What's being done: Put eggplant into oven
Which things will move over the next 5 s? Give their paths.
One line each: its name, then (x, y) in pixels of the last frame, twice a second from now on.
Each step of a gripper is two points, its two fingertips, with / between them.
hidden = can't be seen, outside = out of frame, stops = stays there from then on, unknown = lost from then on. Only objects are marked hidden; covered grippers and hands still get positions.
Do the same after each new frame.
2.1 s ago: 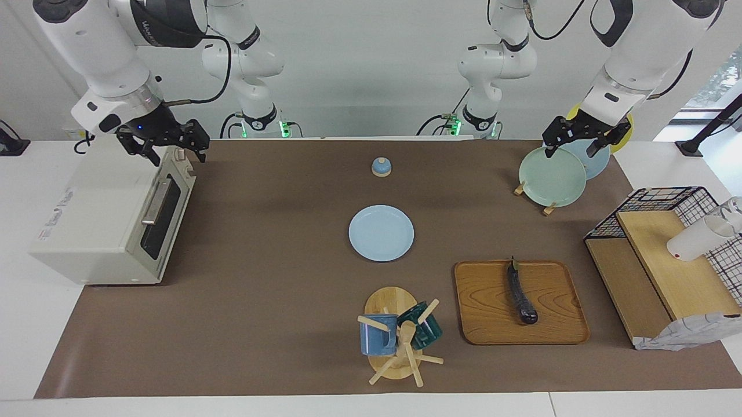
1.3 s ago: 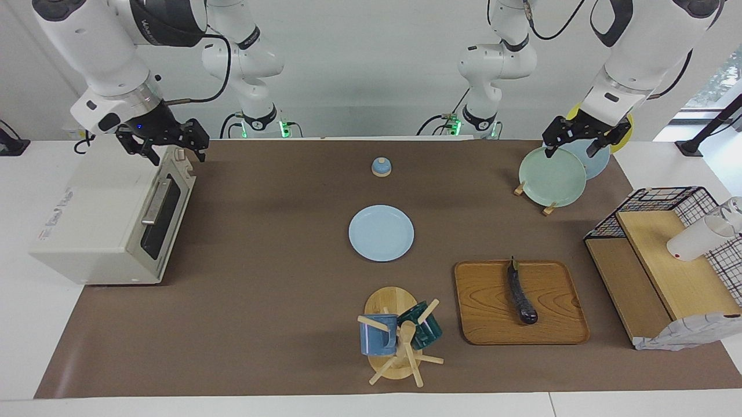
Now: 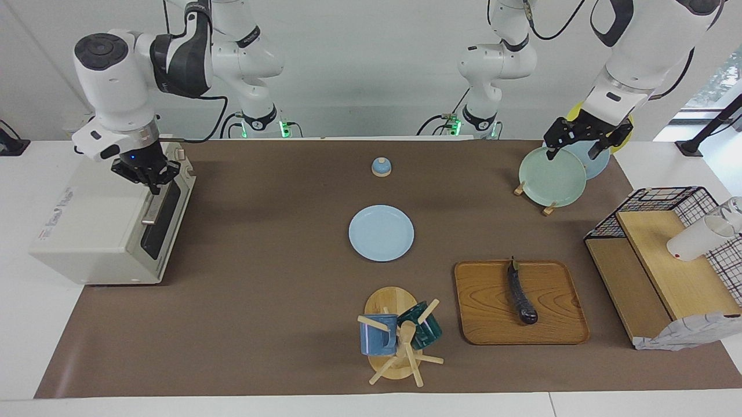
dark purple eggplant: (521, 294) (521, 294) (521, 294) (521, 294) (521, 294) (521, 294) (521, 294) (521, 294) (522, 294) (520, 283) (498, 244)
oven door with glass window: (163, 219) (164, 219) (165, 220) (181, 225) (192, 229) (200, 233) stops
robot's left gripper: (553, 157)/(592, 156) (550, 173)/(588, 172) (544, 194)/(581, 193) (540, 231)/(575, 230) (526, 269)/(559, 268) (512, 286)/(545, 286) (508, 286)/(540, 287) (508, 287)/(534, 288) (516, 289)/(526, 289) (519, 269)/(528, 269) (482, 224)/(491, 224)
robot's right gripper: (153, 193)/(153, 193) (159, 205)/(160, 205) (170, 207)/(170, 207) (208, 220)/(208, 220) (231, 237)/(231, 237) (239, 243)/(239, 243) (255, 240)/(255, 240) (246, 235)/(258, 235) (237, 234)/(254, 234) (237, 228)/(259, 228) (222, 211)/(245, 211)

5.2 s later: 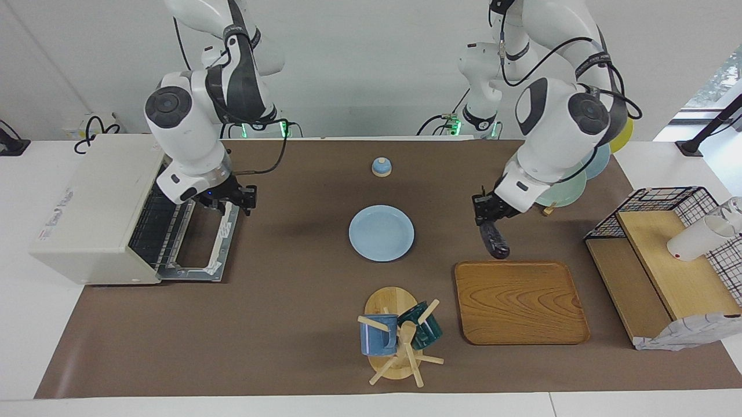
dark purple eggplant: (489, 229) (395, 218) (379, 225) (375, 229) (372, 229) (372, 229) (372, 229) (371, 229) (357, 228) (302, 227) (211, 225)
light blue plate: (381, 233) (381, 233) (381, 233) (381, 233) (381, 233) (381, 233) (381, 233) (379, 233) (366, 231) (311, 230) (222, 228)
robot's left gripper: (453, 217)/(463, 217) (379, 214)/(387, 214) (376, 226)/(385, 226) (414, 228)/(445, 225) (498, 221)/(531, 219) (530, 199)/(567, 199) (534, 179)/(571, 178) (545, 165)/(584, 163) (546, 161)/(585, 160) (540, 162)/(578, 160) (538, 162)/(576, 160)
robot's right gripper: (208, 197)/(232, 198) (211, 198)/(235, 198) (215, 199)/(238, 199) (233, 201)/(256, 199) (351, 204)/(374, 201) (401, 228)/(418, 226) (401, 228)/(416, 225) (400, 229)/(410, 226) (396, 224)/(397, 224) (332, 225)/(333, 225) (251, 223)/(252, 223)

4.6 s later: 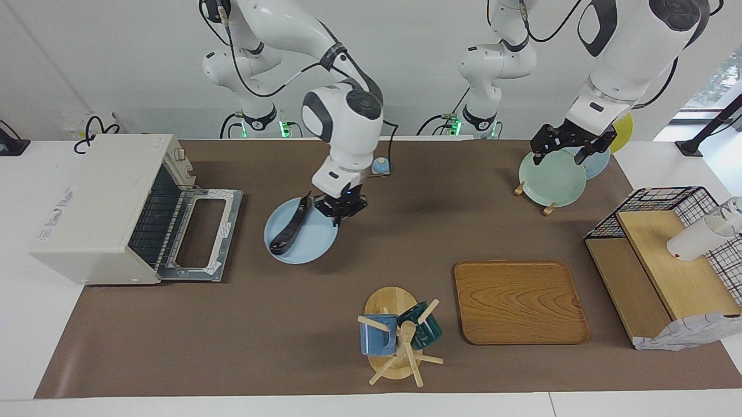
dark purple eggplant: (291, 227) (195, 225) (167, 223) (148, 223) (148, 224) (148, 224) (148, 224) (148, 223) (144, 219) hidden hidden
light blue plate: (300, 229) (207, 227) (179, 226) (161, 226) (163, 227) (163, 226) (163, 226) (163, 226) (157, 223) (145, 222) (142, 222)
oven door with glass window: (202, 234) (202, 234) (202, 234) (202, 234) (202, 234) (202, 234) (202, 234) (201, 233) (195, 230) (176, 222) (167, 220)
robot's right gripper: (313, 224)/(314, 224) (241, 223)/(242, 223) (191, 218)/(192, 218) (190, 220)/(196, 220) (207, 219)/(214, 219) (251, 235)/(251, 235) (243, 237)/(243, 237) (236, 238)/(236, 238) (228, 230)/(228, 230) (181, 212)/(181, 212) (167, 193)/(168, 193)

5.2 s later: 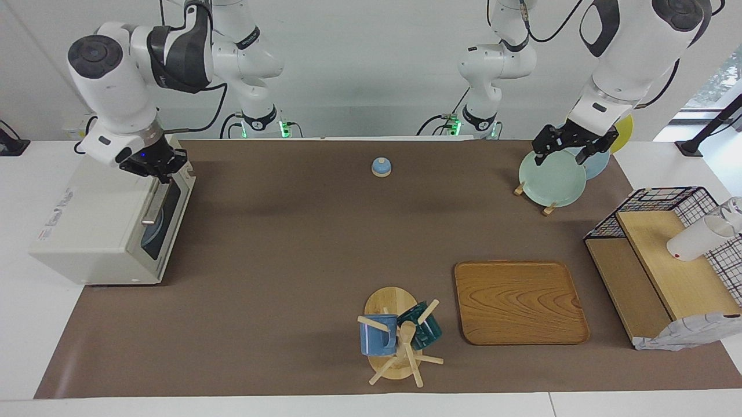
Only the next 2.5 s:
robot's right gripper: (165, 181)/(166, 181) (167, 170)/(184, 168) (158, 169)/(199, 164) (151, 167)/(193, 163) (149, 162)/(192, 161) (148, 161)/(191, 160)

